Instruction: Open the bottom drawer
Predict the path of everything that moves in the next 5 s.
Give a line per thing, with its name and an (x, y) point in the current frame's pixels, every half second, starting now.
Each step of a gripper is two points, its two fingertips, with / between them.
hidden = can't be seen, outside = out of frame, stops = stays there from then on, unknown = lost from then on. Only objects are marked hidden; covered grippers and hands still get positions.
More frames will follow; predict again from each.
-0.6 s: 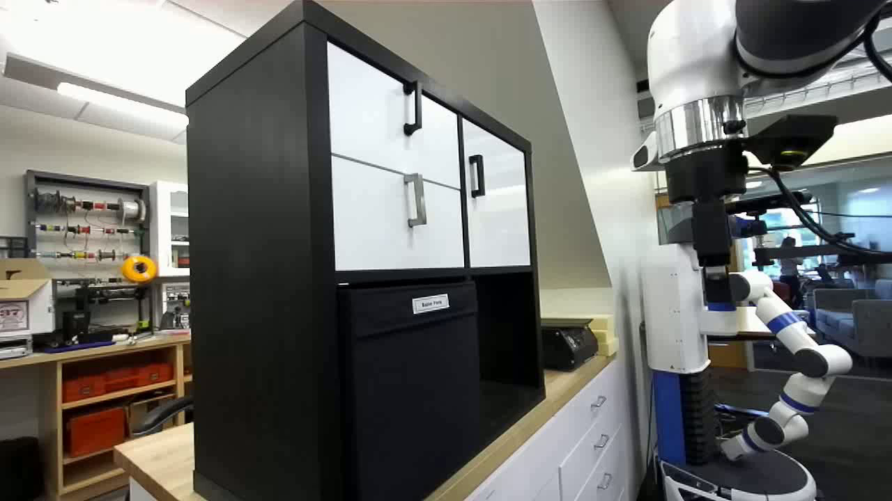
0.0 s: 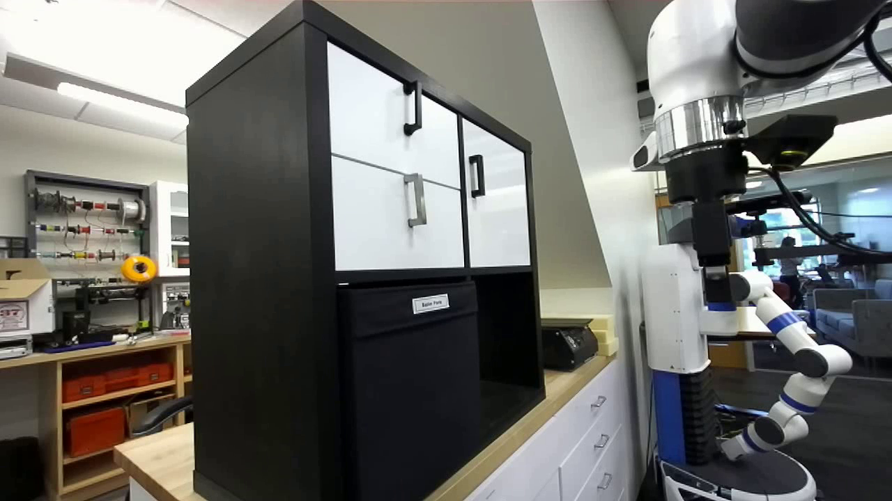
gripper: (716, 294)/(718, 302) (716, 294)/(718, 302) (716, 294)/(718, 302) (716, 294)/(718, 302) (716, 294)/(718, 303) (649, 264)/(641, 268) (598, 234)/(582, 232) (554, 214)/(532, 210) (512, 205)/(484, 200) (480, 195)/(449, 190) (457, 196)/(424, 191)

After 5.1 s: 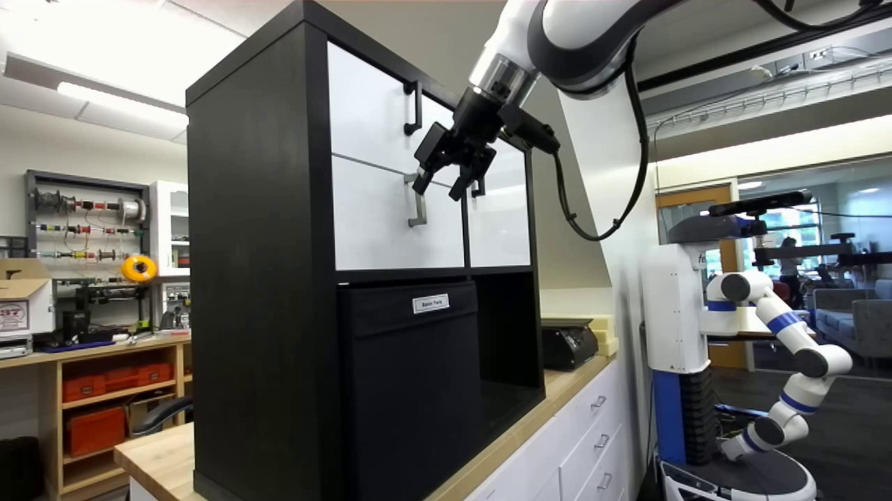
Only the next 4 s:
white drawer with silver handle: (399, 218) (399, 218) (400, 218) (401, 218) (403, 217) (421, 213) (438, 209) (459, 203) (464, 202)
gripper: (452, 198)/(419, 193) (441, 205)/(408, 201) (427, 210)/(409, 209) (419, 207)/(414, 207) (427, 205)/(421, 205) (456, 198)/(451, 197) (492, 192)/(487, 191) (521, 188)/(517, 187) (583, 277)/(567, 279)

